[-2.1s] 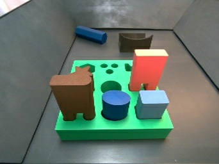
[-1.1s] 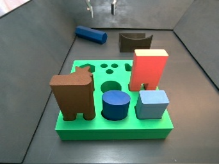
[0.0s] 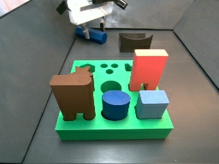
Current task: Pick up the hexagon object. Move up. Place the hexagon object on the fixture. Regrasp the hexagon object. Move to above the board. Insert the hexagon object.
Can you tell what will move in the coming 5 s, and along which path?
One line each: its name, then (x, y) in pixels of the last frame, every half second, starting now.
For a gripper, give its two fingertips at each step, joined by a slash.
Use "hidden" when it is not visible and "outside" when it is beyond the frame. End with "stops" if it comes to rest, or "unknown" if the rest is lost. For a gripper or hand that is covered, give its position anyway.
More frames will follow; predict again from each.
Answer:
blue hexagonal prism: (91, 35) (91, 35) (91, 35) (90, 35) (90, 35) (89, 31) (89, 23) (88, 13) (88, 2) (95, 0) (106, 1)
gripper: (102, 32)/(89, 38) (103, 37)/(91, 43) (102, 39)/(91, 45) (99, 41)/(94, 43) (98, 40)/(93, 43) (98, 36)/(92, 39) (98, 28)/(92, 31) (98, 19)/(92, 21) (97, 6)/(91, 8) (101, 1)/(93, 3) (112, 7)/(103, 8)

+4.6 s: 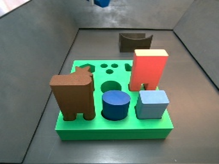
blue hexagonal prism: (97, 0) (109, 1) (121, 2) (132, 3) (135, 5) (138, 6) (137, 10) (137, 24) (136, 34) stops
gripper: (103, 3)/(95, 4) (115, 8)/(105, 9) (125, 12)/(115, 13) (137, 8)/(126, 9) (147, 8)/(136, 8) (147, 7)/(136, 7) (146, 10)/(135, 9) (144, 29)/(133, 29) (147, 38)/(128, 38) (152, 25)/(129, 25) (156, 8)/(130, 8)

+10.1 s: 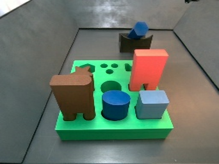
blue hexagonal prism: (137, 33) (137, 33) (137, 33) (137, 33) (137, 33) (136, 33) (140, 23) (145, 7) (143, 0) hidden hidden
gripper: outside outside outside (151, 7)/(127, 7) (150, 24)/(127, 23) (144, 36)/(131, 35) (147, 25)/(137, 25) (151, 10)/(140, 9) outside outside outside

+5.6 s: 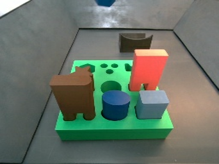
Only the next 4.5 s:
blue hexagonal prism: (105, 0) (103, 0) (100, 0) (94, 14) (82, 38) (81, 43) (81, 44) (83, 46) (85, 47) (86, 49)
gripper: outside outside outside (104, 2)/outside (89, 30)/(73, 27) (88, 39)/(74, 35) (88, 38)/(74, 34) (89, 38)/(76, 34) (91, 37)/(78, 33) (92, 44)/(80, 39)

